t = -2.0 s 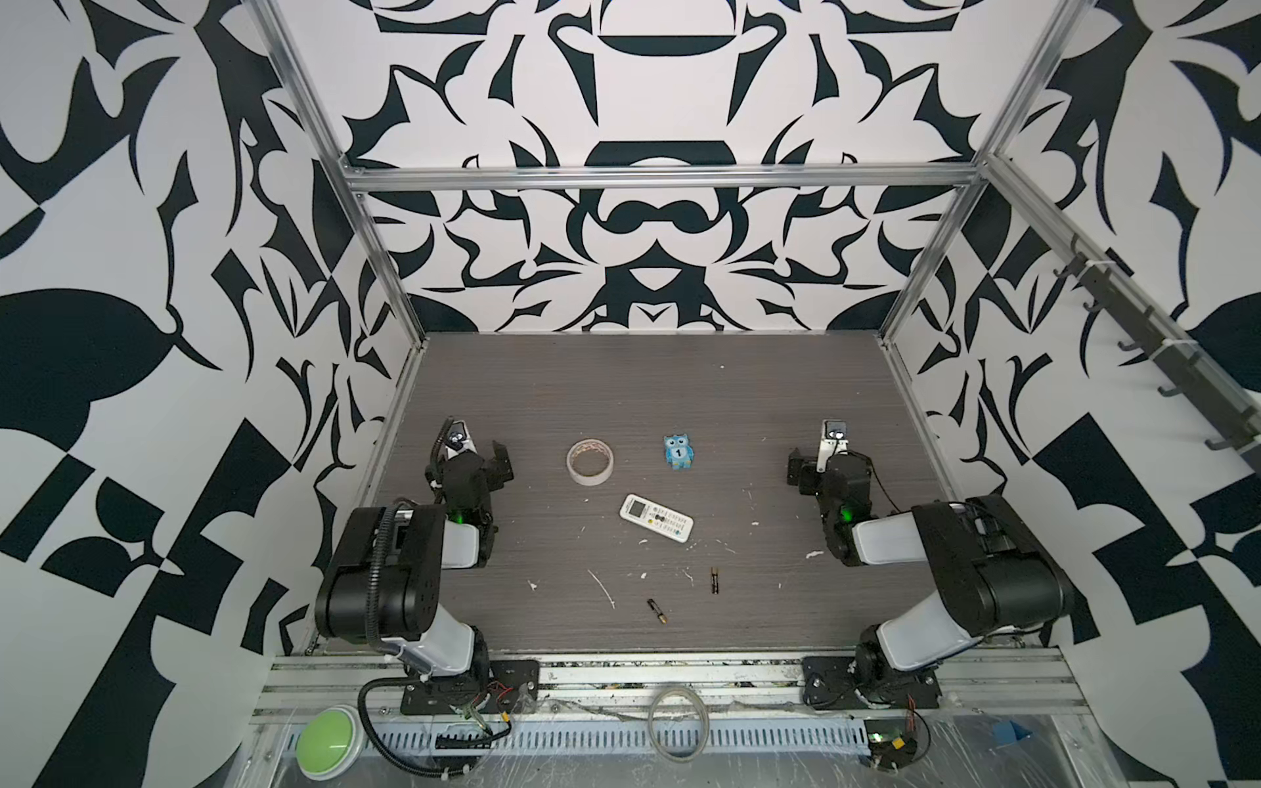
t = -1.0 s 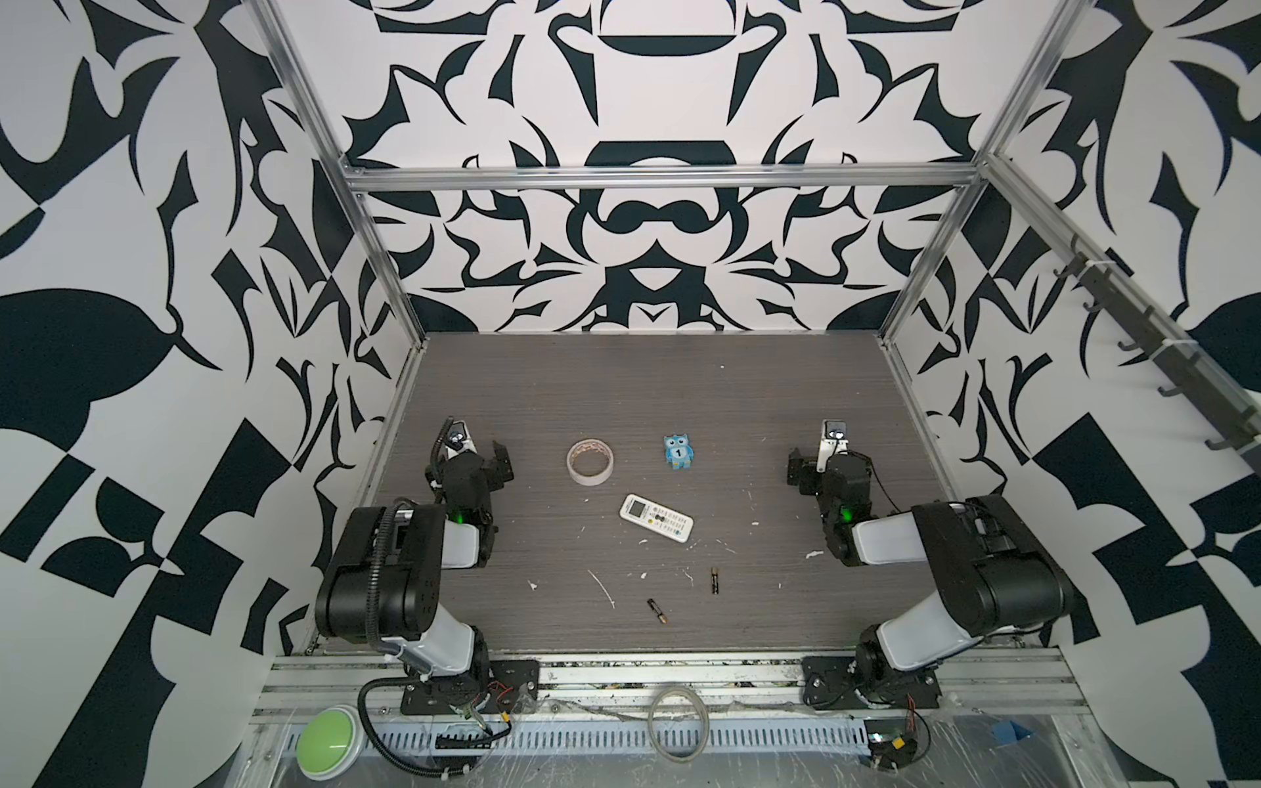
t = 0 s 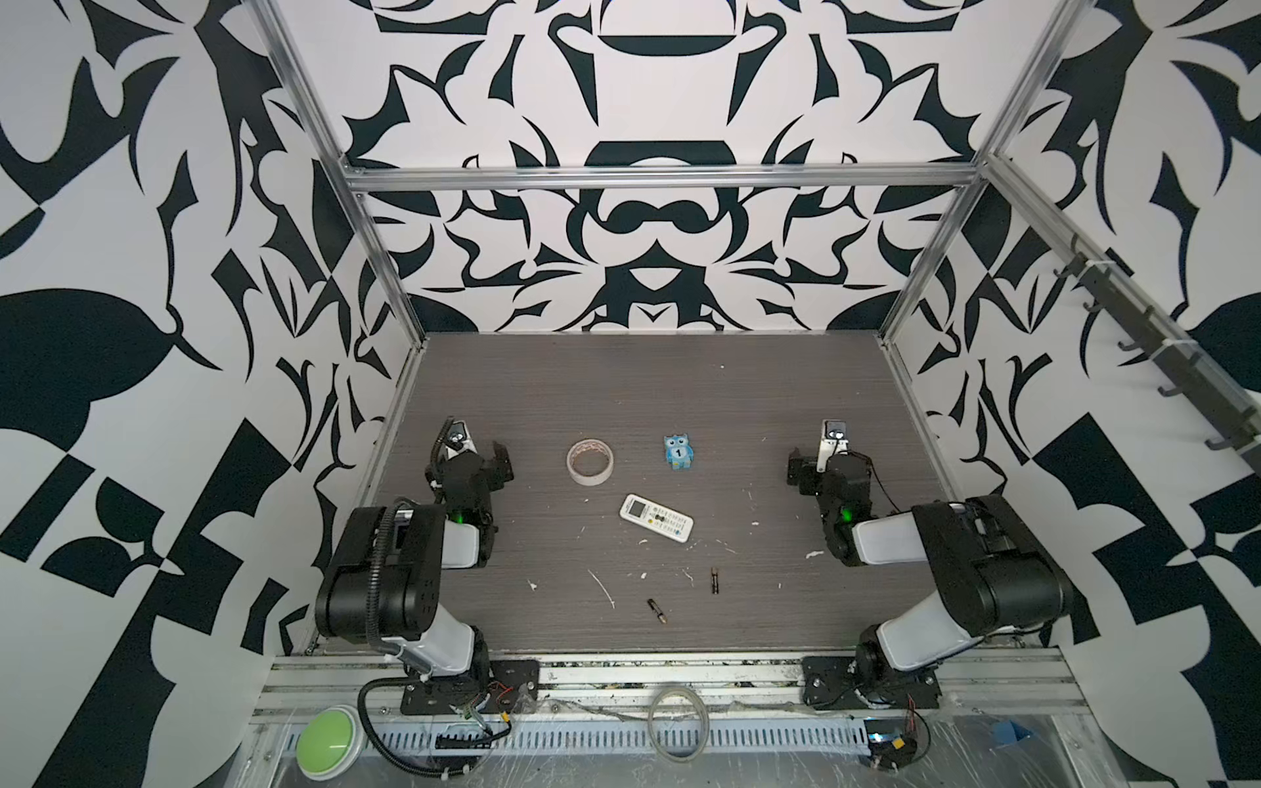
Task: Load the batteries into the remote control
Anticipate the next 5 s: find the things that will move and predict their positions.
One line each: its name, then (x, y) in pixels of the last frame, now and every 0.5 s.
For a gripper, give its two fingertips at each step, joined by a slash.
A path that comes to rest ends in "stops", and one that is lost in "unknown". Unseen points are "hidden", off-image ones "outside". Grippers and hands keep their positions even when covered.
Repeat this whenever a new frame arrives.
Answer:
robot's left gripper: (444, 457)/(493, 443) (440, 450)/(490, 437) (430, 438)/(481, 418) (508, 457)/(551, 440) (555, 463)/(588, 449) (560, 465)/(590, 451) (562, 461)/(591, 447) (563, 465)/(592, 451) (564, 462)/(592, 449) (565, 460)/(593, 446) (573, 451)/(595, 442)
robot's right gripper: (798, 451)/(848, 453) (799, 450)/(850, 452) (770, 438)/(823, 431) (712, 499)/(752, 473) (681, 543)/(708, 508) (665, 546)/(689, 507) (666, 544)/(688, 505) (666, 545)/(685, 511) (668, 544)/(684, 516) (669, 541)/(682, 519) (658, 528)/(671, 508)

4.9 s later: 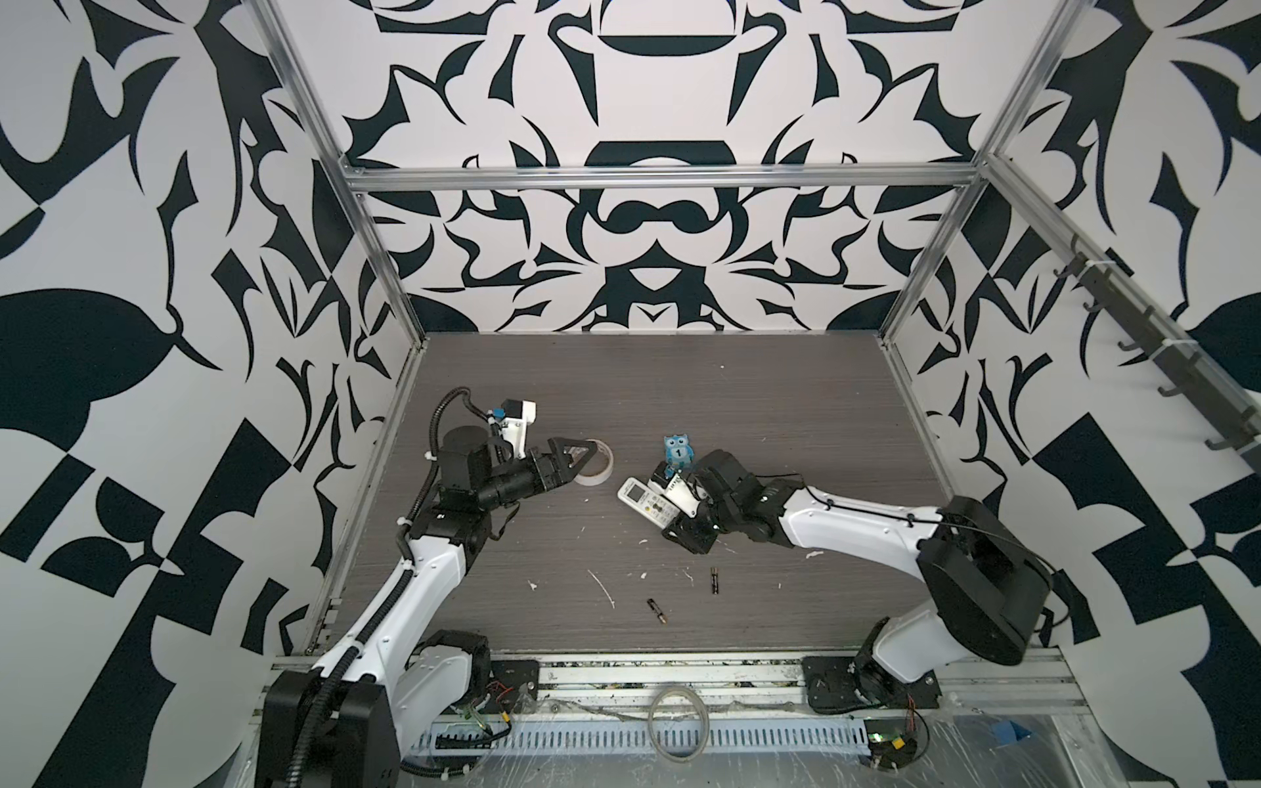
white remote control: (652, 506) (644, 477) (636, 447) (631, 447) (628, 453) (623, 456) (615, 455) stops
robot's left gripper: (571, 457)/(595, 447) (581, 433)/(597, 434) (609, 437)/(621, 448) (623, 437)/(634, 450) (630, 435)/(637, 446) (630, 434)/(636, 443) (616, 425)/(628, 425) (590, 435)/(605, 422) (589, 446)/(602, 430) stops
robot's right gripper: (664, 535)/(677, 514) (647, 487)/(657, 472) (644, 482)/(646, 465) (641, 488)/(643, 472) (639, 496)/(640, 480) (639, 497)/(639, 481) (638, 500)/(656, 464) (626, 512)/(649, 468) (617, 492)/(642, 458) (611, 485)/(629, 461) (614, 480)/(619, 472)

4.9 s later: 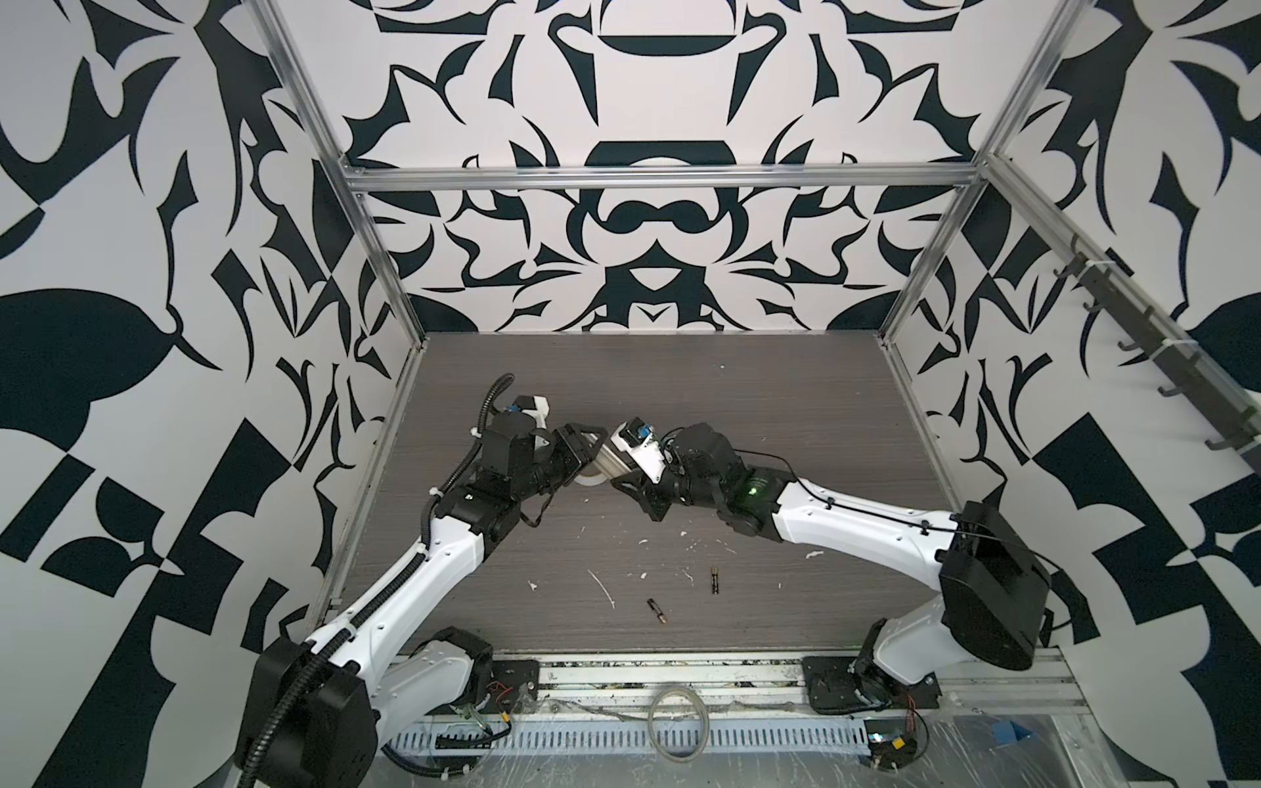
white remote control: (609, 459) (625, 451) (638, 435) (638, 443) (638, 449) (638, 451) (638, 452) (638, 457) (636, 468) (633, 491) (633, 514)
robot's left gripper: (592, 448)/(606, 434) (595, 444)/(624, 430) (614, 428)/(634, 444) (618, 427)/(631, 450) (631, 420)/(637, 442) (639, 423)/(643, 439) (642, 424)/(645, 436) (643, 427)/(645, 435) (638, 435)/(642, 441) (637, 465)/(643, 466) (638, 491)/(643, 491)
robot's right gripper: (614, 480)/(620, 472) (633, 474)/(639, 466) (648, 466)/(650, 458) (653, 473)/(653, 464) (649, 480)/(647, 471) (649, 482)/(647, 473) (648, 484)/(646, 474) (648, 484)/(646, 475) (656, 508)/(657, 470) (655, 551)/(664, 505) (654, 553)/(657, 524)

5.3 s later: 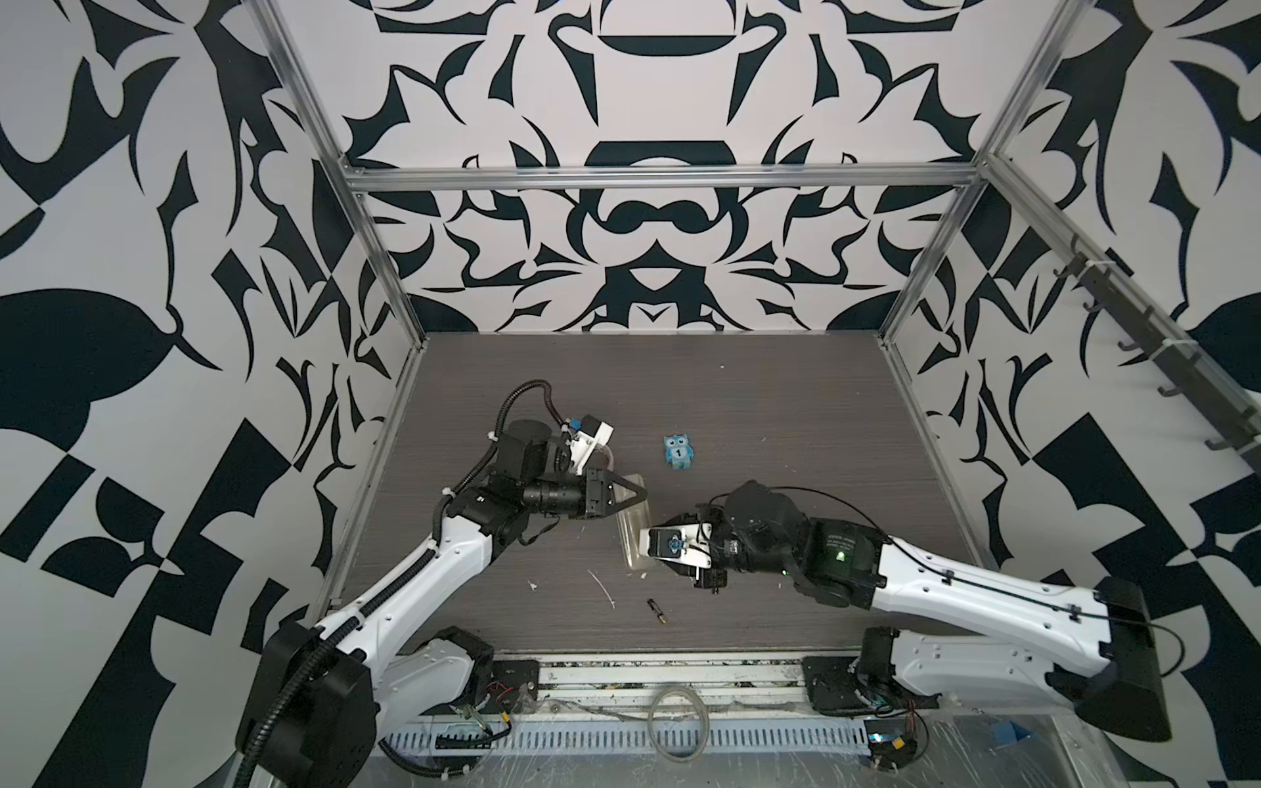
robot's right gripper: (651, 553)/(652, 529) (645, 560)/(645, 537) (642, 561)/(641, 539) (640, 556)/(639, 547) (641, 551)/(641, 545) (642, 547)/(642, 545) (642, 546)/(642, 545) (643, 527)/(643, 526) (643, 555)/(642, 536) (644, 568)/(642, 543) (642, 570)/(639, 543)

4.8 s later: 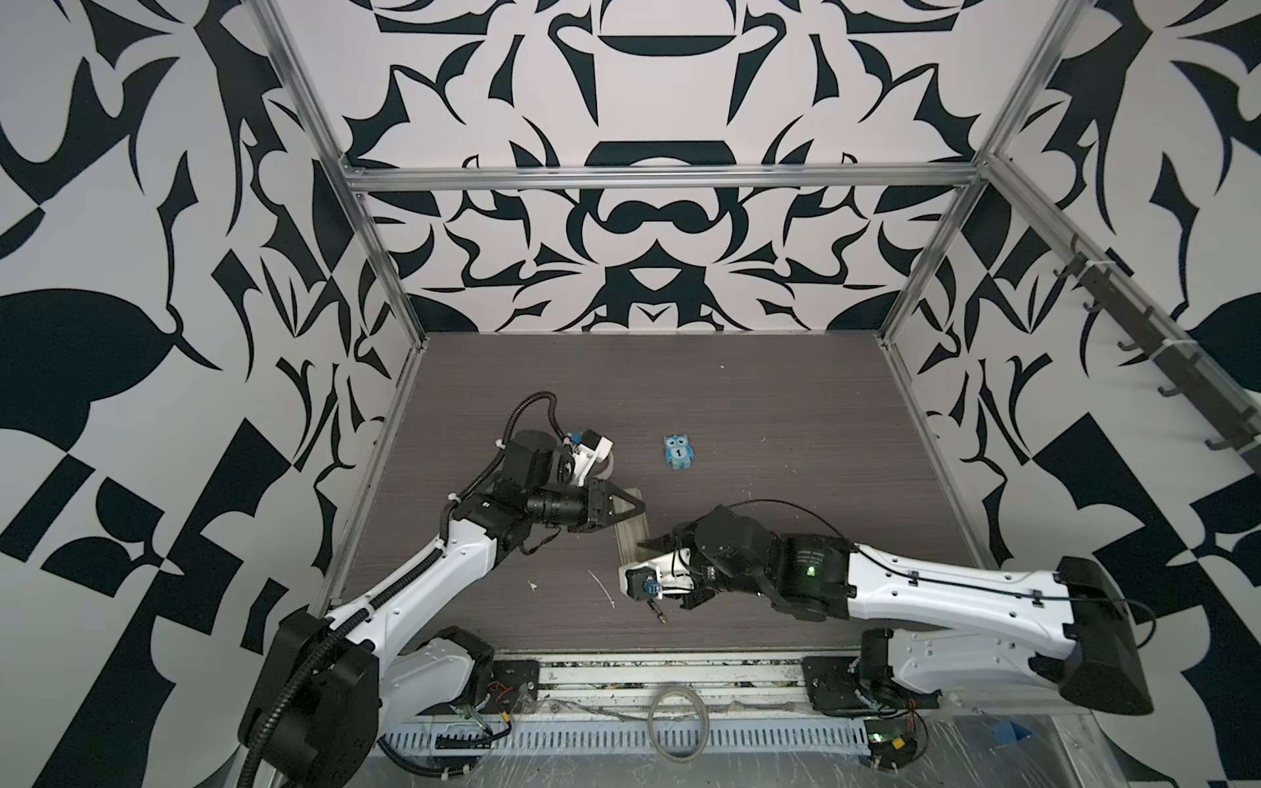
robot's right gripper: (642, 568)/(640, 544) (640, 565)/(638, 538) (642, 552)/(641, 528) (643, 537)/(644, 515) (644, 552)/(644, 528) (640, 568)/(639, 549) (639, 570)/(637, 551) (641, 558)/(640, 548) (642, 552)/(642, 545) (643, 531)/(643, 526) (643, 558)/(643, 534)

